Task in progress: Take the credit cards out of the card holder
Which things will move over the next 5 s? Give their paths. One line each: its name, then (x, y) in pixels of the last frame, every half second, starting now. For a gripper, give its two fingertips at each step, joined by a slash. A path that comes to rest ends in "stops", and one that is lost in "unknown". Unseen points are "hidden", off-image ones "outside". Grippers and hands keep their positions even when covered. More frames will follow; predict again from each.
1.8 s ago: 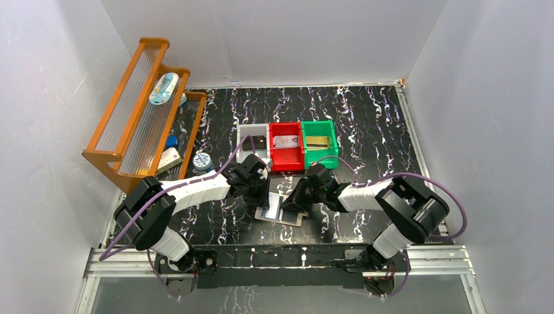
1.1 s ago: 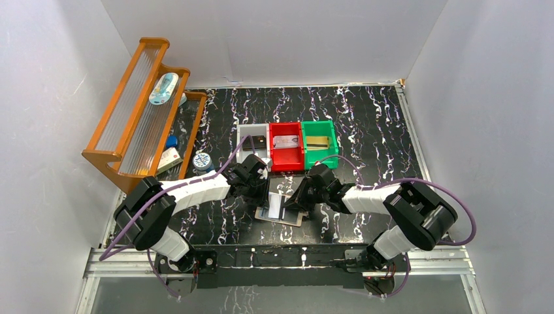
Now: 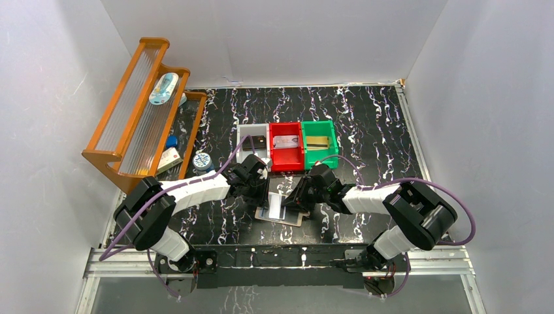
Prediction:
robot's left gripper: (265, 206)/(268, 206) (266, 206)/(268, 207) (266, 207)/(268, 207) (262, 207)/(267, 207) (267, 194)/(278, 195) (270, 210)/(276, 210) stops

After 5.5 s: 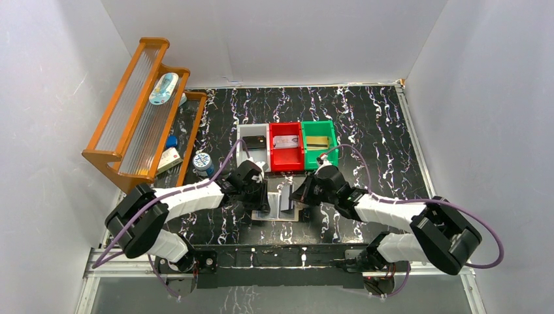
silver credit card: (287, 197) (288, 180) (287, 157) hidden hidden hidden hidden hidden hidden hidden hidden
robot's left gripper: (265, 209)/(269, 209) (241, 196)/(258, 197) (218, 188)/(241, 185) (217, 174)/(241, 176) (212, 175)/(237, 178) (208, 174)/(234, 177) stops
robot's right gripper: (290, 196)/(290, 196) (292, 180)/(292, 180) (292, 157)/(292, 157) (287, 144)/(287, 144) (289, 145)/(289, 145) (287, 138)/(287, 138) (287, 135)/(287, 135) (287, 139)/(287, 138) (289, 145)/(289, 137) (285, 141)/(287, 133) (276, 134)/(284, 125)

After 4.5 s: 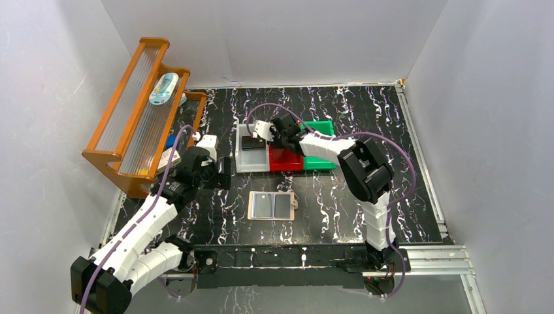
robot's left gripper: (204, 174)/(230, 177) (205, 175)/(231, 178) (203, 174)/(229, 176) (202, 173)/(228, 175) (202, 173)/(228, 175) (201, 173)/(228, 175) (201, 174)/(227, 176) (218, 175)/(239, 177) (230, 177)/(250, 178) (240, 182)/(257, 182) (253, 193)/(266, 194)
robot's right gripper: (286, 141)/(288, 133) (278, 131)/(287, 122) (268, 157)/(281, 153) (273, 174)/(281, 174) (273, 189)/(281, 188) (272, 200)/(284, 199) (279, 206)/(292, 204) (284, 206)/(292, 205) (278, 204)/(287, 203) (275, 202)/(288, 202) (285, 203)/(287, 204)

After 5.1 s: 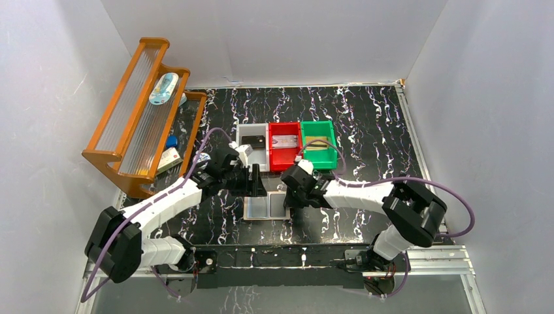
tan card holder: (267, 206) (264, 206) (262, 206) (260, 206) (258, 206) (257, 206) (249, 204) stops
black credit card: (278, 206) (275, 206) (272, 206) (271, 207) (268, 207) (267, 207) (259, 206) stops
robot's left gripper: (253, 193)/(266, 194) (264, 202)/(275, 203) (260, 204)/(270, 204) (260, 206)/(267, 205) (256, 201)/(267, 201) (256, 204)/(267, 204) (251, 203)/(265, 202) (250, 204)/(264, 204) (253, 205)/(260, 204) stops
robot's right gripper: (285, 203)/(287, 204) (281, 203)/(282, 203) (279, 203)/(281, 204) (278, 202)/(282, 203) (272, 203)/(277, 204) (270, 206)/(273, 207) (266, 205)/(268, 206) stops

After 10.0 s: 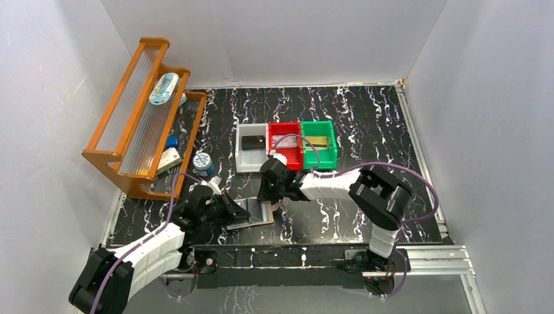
black credit card: (255, 211) (255, 211) (253, 211) (251, 211) (250, 211) (249, 211) (248, 211) (242, 210) (236, 201) (239, 193) (250, 186)
robot's left gripper: (249, 214)/(250, 213) (249, 214)/(250, 212) (246, 212)/(247, 211) (243, 213)/(244, 213) (243, 213)/(244, 212) (244, 213)/(245, 212) (248, 214)/(248, 214) (239, 212)/(240, 212) (233, 201)/(233, 201) (239, 195)/(239, 195) (251, 188)/(252, 188)
robot's right gripper: (260, 198)/(262, 198) (260, 198)/(262, 198) (260, 198)/(262, 199) (259, 198)/(262, 198) (256, 210)/(261, 210) (255, 212)/(258, 211) (256, 211)/(258, 211) (257, 210)/(260, 211) (266, 205)/(272, 205) (265, 189)/(276, 191) (257, 187)/(263, 189)

